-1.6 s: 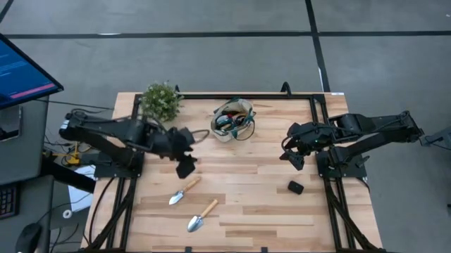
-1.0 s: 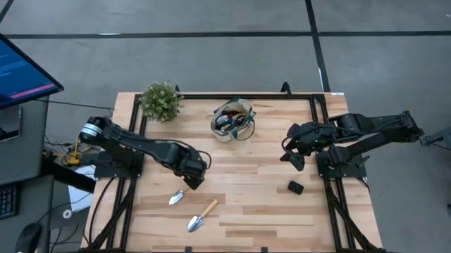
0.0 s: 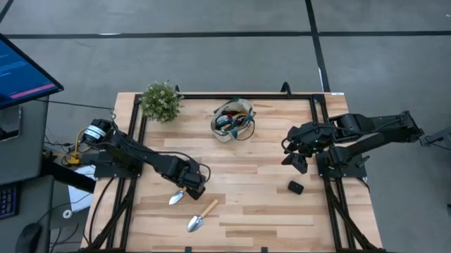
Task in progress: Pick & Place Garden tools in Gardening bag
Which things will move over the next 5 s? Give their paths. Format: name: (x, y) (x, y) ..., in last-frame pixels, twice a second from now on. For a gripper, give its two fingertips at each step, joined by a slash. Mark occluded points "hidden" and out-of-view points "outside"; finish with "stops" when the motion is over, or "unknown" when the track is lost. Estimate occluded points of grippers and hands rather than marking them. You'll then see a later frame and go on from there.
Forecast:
narrow wooden-handled trowel: (184, 191) (185, 192) (185, 193) (186, 193) (202, 174) (191, 164) (186, 148) (189, 121) (191, 94) (207, 104) (222, 115)
left gripper: (193, 191)/(185, 182) (192, 190)/(186, 184) (192, 190)/(187, 186) (192, 189)/(188, 186) (206, 173)/(202, 168) (193, 165)/(195, 160) (187, 149)/(190, 144) (191, 121)/(190, 116) (194, 93)/(190, 88) (208, 106)/(205, 100) (223, 119)/(220, 113)

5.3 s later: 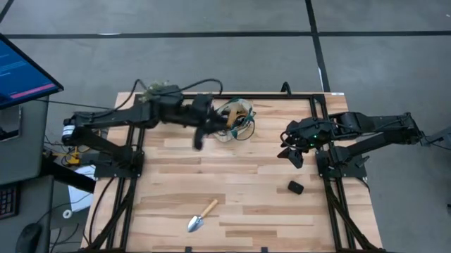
narrow wooden-handled trowel: (232, 121) (230, 118) (228, 116) (235, 105) (232, 111) (229, 116) (230, 117) stops
left gripper: (232, 127)/(230, 120) (232, 122)/(230, 117) (232, 117)/(230, 113) (242, 101)/(239, 96) (237, 108)/(234, 104) (233, 116)/(230, 110) (236, 114)/(232, 107) (239, 109)/(236, 101) (240, 109)/(238, 101) (239, 111)/(237, 105) (238, 113)/(236, 109)

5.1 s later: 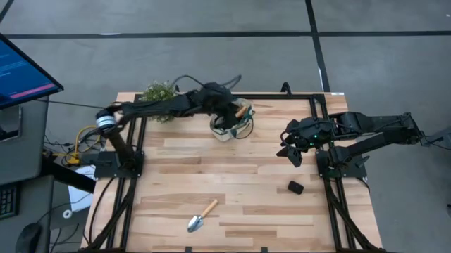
wide wooden-handled trowel: (202, 216) (202, 216) (202, 216) (202, 216) (202, 216) (202, 215) (200, 208) (192, 197) (184, 185) (184, 126) (166, 78)
left gripper: (237, 114)/(235, 110) (227, 147)/(223, 141) (217, 179)/(210, 172) (212, 204)/(203, 196) (211, 211)/(205, 205) (210, 209)/(206, 206) (206, 202)/(203, 198) (193, 190)/(196, 185) (181, 177)/(188, 171) (178, 121)/(178, 119) (151, 73)/(152, 69)

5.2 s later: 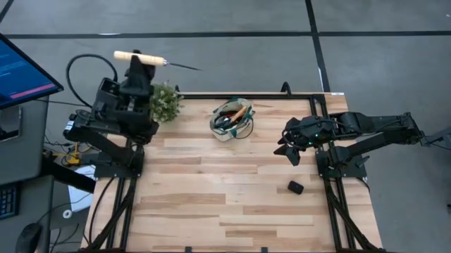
wide wooden-handled trowel: (154, 61) (187, 94) (216, 84) (221, 86) (222, 83) (211, 67) (205, 59) (221, 86) (231, 107) (231, 115) (232, 117)
left gripper: (135, 56)/(137, 51) (174, 97)/(173, 86) (218, 94)/(221, 84) (226, 104)/(224, 96) (231, 106)/(224, 98) (218, 73)/(211, 66) (212, 53)/(205, 47) (227, 81)/(222, 77) (236, 102)/(232, 99) (236, 111)/(231, 106) (237, 111)/(230, 104)

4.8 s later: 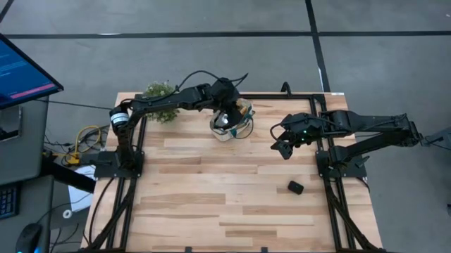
left gripper: (237, 112)/(230, 105) (236, 108)/(230, 102) (236, 104)/(230, 99) (200, 79)/(198, 75) (183, 88)/(183, 86) (173, 108)/(173, 106) (163, 128)/(163, 126) (174, 135)/(174, 133) (180, 138)/(180, 137) stops
right gripper: (270, 148)/(276, 140) (270, 148)/(275, 140) (269, 148)/(275, 140) (259, 136)/(262, 125) (266, 124)/(268, 115) (277, 113)/(279, 108) (289, 102)/(290, 100) (290, 111)/(290, 110) (289, 115)/(289, 114) stops

